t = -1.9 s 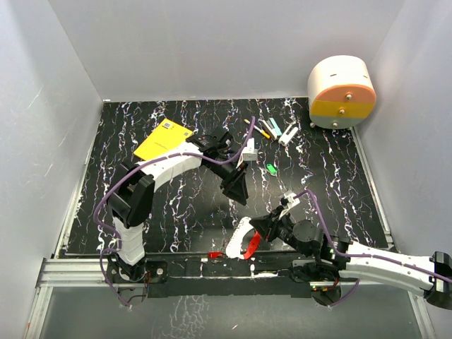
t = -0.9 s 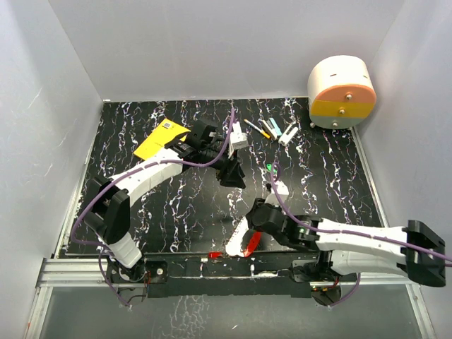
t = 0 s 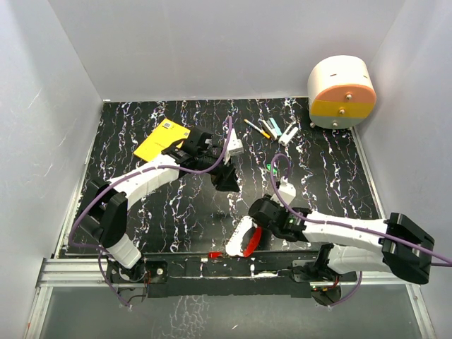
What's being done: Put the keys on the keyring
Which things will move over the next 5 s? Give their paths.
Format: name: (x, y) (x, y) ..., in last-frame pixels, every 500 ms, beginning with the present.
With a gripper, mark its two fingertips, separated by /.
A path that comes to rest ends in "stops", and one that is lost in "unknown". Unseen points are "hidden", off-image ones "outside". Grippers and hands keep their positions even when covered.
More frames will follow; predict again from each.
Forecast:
metal keyring holder with red handle: (242, 238) (242, 238) (242, 234) (243, 229) (242, 226) (240, 224) stops
robot's left gripper: (237, 180)/(240, 190) (236, 180)/(238, 189) (235, 180)/(238, 189) (239, 179)/(240, 192) (239, 193)/(235, 205) (242, 203)/(237, 214) (242, 207)/(237, 217) (241, 210)/(239, 215) (240, 213)/(238, 217) (241, 212)/(239, 217) (241, 211)/(240, 214)
robot's right gripper: (255, 213)/(261, 216) (254, 213)/(257, 214) (252, 209)/(254, 210) (245, 203)/(246, 203) (241, 201)/(242, 201) stops

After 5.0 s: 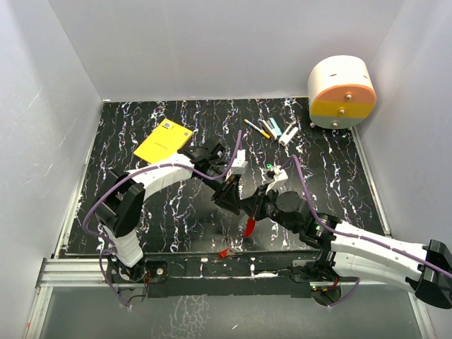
metal keyring holder with red handle: (240, 222) (242, 226) (242, 219) (243, 212) (245, 211) (246, 213) (247, 216) (250, 220) (251, 226) (250, 232) (249, 234)
key with red tag: (226, 252) (232, 251) (232, 242) (231, 233) (236, 229) (240, 232) (243, 235) (248, 240) (249, 244) (251, 252) (253, 257)
robot's left gripper: (241, 211)/(240, 214) (238, 213)/(237, 214) (235, 209)/(235, 210) (233, 197)/(233, 198) (238, 197)/(238, 198) (238, 195)/(238, 196) (238, 196)/(237, 196) (238, 192)/(236, 195) (235, 198)/(231, 201) (237, 201)/(229, 209) (237, 209)/(231, 218)
robot's right gripper: (238, 201)/(239, 201) (245, 195)/(248, 194) (249, 200)/(258, 199) (262, 188)/(273, 190) (244, 188)/(258, 182) (238, 205)/(253, 192) (235, 198)/(237, 196) (237, 201)/(238, 199) (238, 208)/(239, 207) (235, 216)/(236, 215) (232, 220)/(233, 218)

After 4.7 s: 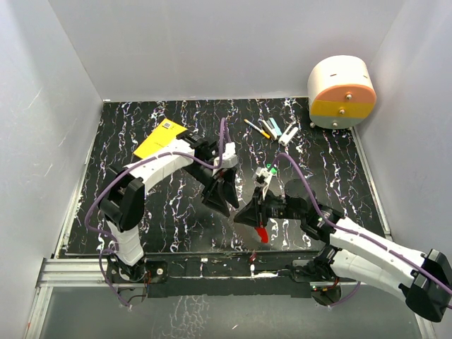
metal keyring holder with red handle: (249, 234) (249, 234) (249, 233) (241, 229) (231, 224) (239, 226) (248, 225) stops
key with red tag: (253, 257) (253, 256) (253, 256) (235, 242) (215, 228) (220, 230) stops
robot's left gripper: (238, 207)/(230, 215) (238, 211)/(233, 219) (238, 211)/(236, 216) (238, 209)/(236, 212) (237, 205)/(236, 207) (233, 209)/(231, 212) (230, 200)/(229, 204) (218, 172)/(221, 181) (219, 170)/(224, 179) (221, 173)/(225, 182) (220, 174)/(224, 183)
robot's right gripper: (234, 218)/(234, 216) (232, 219)/(233, 218) (233, 216)/(234, 215) (235, 214)/(236, 213) (235, 218)/(239, 210) (244, 206)/(249, 199) (258, 200)/(265, 199) (271, 218)/(279, 220) (272, 223)/(277, 226) (270, 220)/(276, 227) (270, 220)/(272, 224)

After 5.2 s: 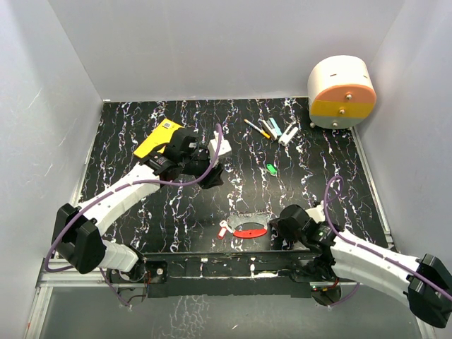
metal keyring holder with red handle: (249, 225) (249, 225) (249, 225) (249, 222) (244, 218) (234, 214) (229, 215) (231, 210) stops
key with red tag: (223, 230) (223, 230) (223, 230) (224, 229) (222, 229) (220, 229) (212, 237) (216, 234) (220, 231) (229, 226) (229, 225)
robot's left gripper: (220, 174)/(224, 183) (220, 173)/(224, 182) (220, 173)/(224, 182) (221, 172)/(226, 182) (234, 174)/(235, 186) (235, 177)/(236, 190) (235, 185)/(233, 199) (235, 188)/(233, 201) (236, 190)/(233, 201) (236, 193)/(233, 200) (236, 195)/(234, 199)
robot's right gripper: (273, 221)/(274, 222) (274, 217)/(277, 222) (271, 216)/(273, 220) (274, 214)/(275, 215) (256, 201)/(257, 201) (238, 201)/(239, 200) (236, 200)/(237, 199) (235, 195)/(235, 194) stops

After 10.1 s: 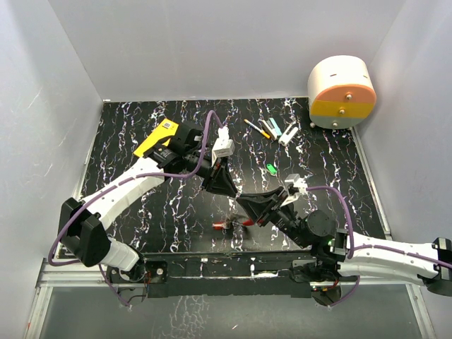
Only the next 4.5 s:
metal keyring holder with red handle: (239, 222) (251, 239) (254, 244) (254, 244) (254, 244) (254, 244) (254, 244) (233, 233) (229, 227) (229, 227)
key with red tag: (220, 225) (229, 230) (231, 232) (231, 232) (231, 232) (231, 232) (231, 232) (217, 227) (214, 226) (213, 226)
robot's left gripper: (237, 193)/(237, 195) (234, 193)/(234, 197) (220, 124)/(225, 155) (225, 195)/(226, 214) (230, 189)/(230, 211) (224, 187)/(224, 210) (220, 190)/(221, 212) (217, 188)/(219, 210) (212, 180)/(216, 201) (227, 184)/(230, 205)
robot's right gripper: (237, 197)/(240, 195) (247, 199)/(251, 197) (238, 184)/(251, 181) (262, 227)/(281, 231) (276, 250)/(292, 257) (270, 251)/(286, 259) (274, 256)/(276, 258) (254, 236)/(256, 237) (246, 218)/(262, 224) (263, 214)/(275, 219)

